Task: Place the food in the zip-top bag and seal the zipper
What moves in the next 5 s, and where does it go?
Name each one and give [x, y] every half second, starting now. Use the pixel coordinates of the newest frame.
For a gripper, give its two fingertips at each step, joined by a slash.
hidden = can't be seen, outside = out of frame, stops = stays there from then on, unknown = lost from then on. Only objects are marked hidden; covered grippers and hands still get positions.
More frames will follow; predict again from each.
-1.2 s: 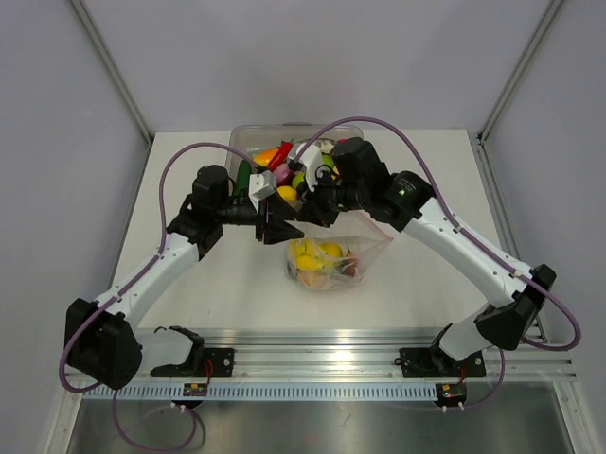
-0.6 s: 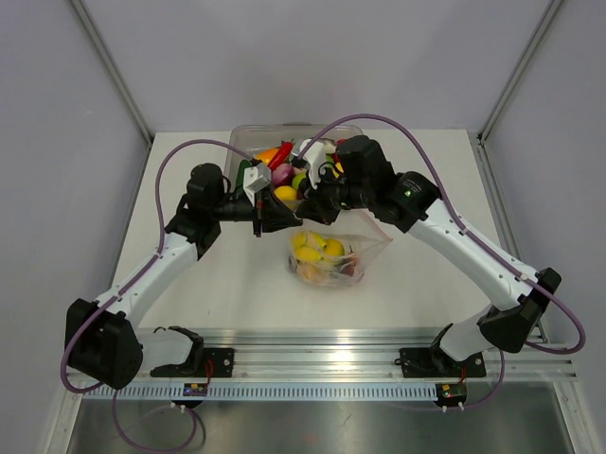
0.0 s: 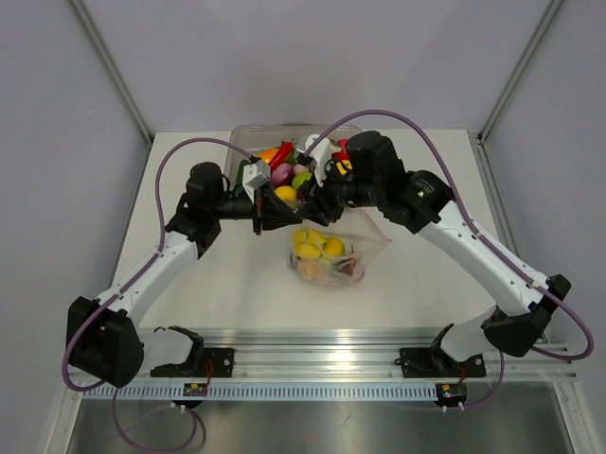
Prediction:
clear zip-top bag of toy food: [334, 247] [334, 247] [334, 247] [336, 245] [331, 247] [317, 246] [317, 243] [326, 238] [346, 229] [363, 222] [385, 213]
robot's left gripper: [302, 219]/[302, 219] [303, 217]/[303, 217] [302, 217]/[302, 217] [299, 215]/[299, 215] [289, 206]/[289, 206] [274, 202]/[274, 202] [271, 200]/[271, 200] [281, 197]/[281, 197] [303, 187]/[303, 187] [323, 179]/[323, 179] [355, 144]/[355, 144]
robot's right gripper: [297, 213]/[302, 202] [295, 219]/[302, 203] [295, 213]/[296, 211] [306, 214]/[306, 214] [325, 220]/[325, 220] [358, 240]/[358, 240] [371, 247]/[371, 247] [387, 218]/[387, 218] [416, 207]/[416, 207] [422, 204]/[422, 204] [462, 182]/[462, 182]

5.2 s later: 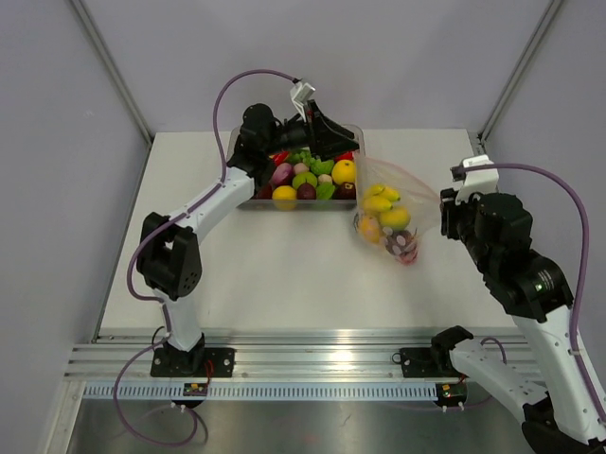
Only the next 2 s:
clear zip-top bag of toy food: [392, 210] [380, 234] [360, 262] [345, 284] [345, 284]
robot's left gripper: [353, 134]/[358, 143] [314, 139]/[327, 146] [261, 153]/[286, 164] [227, 199]/[256, 205] unknown
robot's right gripper: [442, 205]/[457, 202] [422, 228]/[455, 224] [408, 221]/[441, 220] [398, 228]/[432, 236] unknown

